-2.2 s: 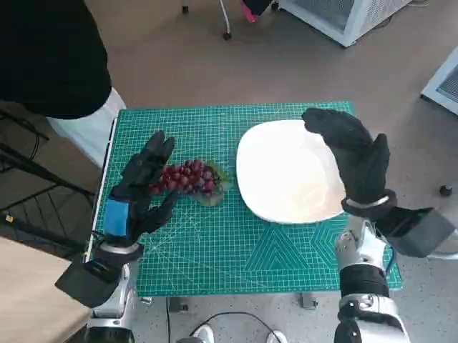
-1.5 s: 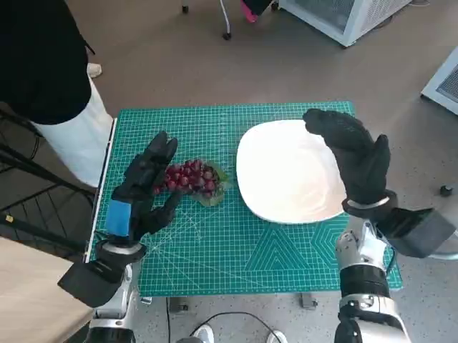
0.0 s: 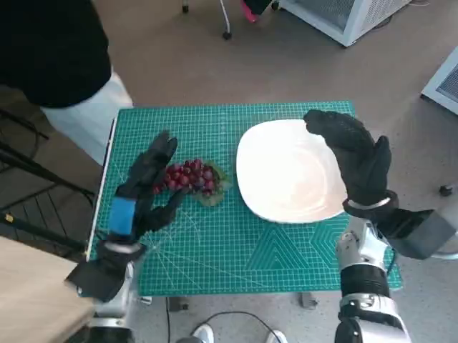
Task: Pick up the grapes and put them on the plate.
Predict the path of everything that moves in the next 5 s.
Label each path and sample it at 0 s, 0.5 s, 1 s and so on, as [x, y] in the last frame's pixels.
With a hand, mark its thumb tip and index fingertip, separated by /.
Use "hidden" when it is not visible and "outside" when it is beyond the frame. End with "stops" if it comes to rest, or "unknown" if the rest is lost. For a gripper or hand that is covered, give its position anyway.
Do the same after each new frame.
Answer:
left black-gloved robot hand: [183, 191]/[174, 140] [199, 194]/[185, 136] [203, 187]/[195, 136] [208, 180]/[206, 135] [207, 180]/[206, 139] [205, 182]/[204, 143] [201, 185]/[202, 147] [199, 185]/[201, 153] [199, 182]/[203, 155] stops

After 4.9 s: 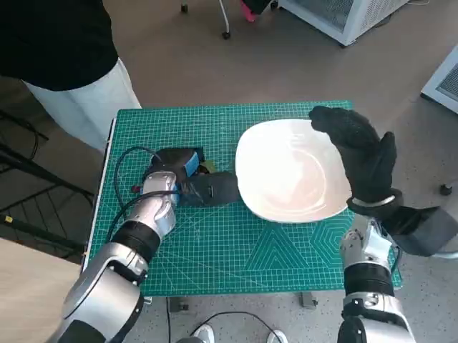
bunch of red grapes: [185, 179] [185, 179] [187, 168] [187, 158] [192, 156] [214, 156] [258, 150] [276, 150] [280, 155] [277, 165] [279, 180]
left black-gloved robot hand: [199, 180]/[203, 156] [199, 179]/[203, 155] [201, 166]/[204, 141] [204, 156]/[207, 129] [210, 155]/[214, 126] [233, 154]/[236, 126] [277, 149]/[282, 119] [299, 152]/[308, 123] [301, 158]/[312, 129] [301, 172]/[307, 134] [306, 186]/[309, 137]
right black-gloved robot hand: [389, 134]/[311, 114] [389, 134]/[311, 114] [391, 132]/[312, 112] [391, 132]/[313, 112] [393, 132]/[313, 112] [393, 132]/[313, 112] [404, 134]/[322, 110] [412, 135]/[327, 110] stops

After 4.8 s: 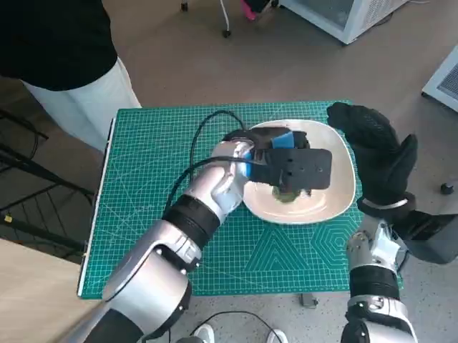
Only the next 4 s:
bunch of red grapes: [278, 176] [282, 185] stops
left black-gloved robot hand: [306, 189]/[307, 139] [306, 183]/[313, 135] [303, 176]/[315, 122] [263, 157]/[263, 103] [222, 138]/[212, 83] [200, 140]/[185, 85] [190, 158]/[176, 101] [185, 165]/[172, 108] [186, 169]/[172, 112]
right black-gloved robot hand: [413, 136]/[329, 110] [411, 136]/[328, 110] [410, 135]/[328, 109] [406, 134]/[325, 109] [402, 133]/[322, 108] [398, 132]/[318, 107] [393, 131]/[314, 107] stops

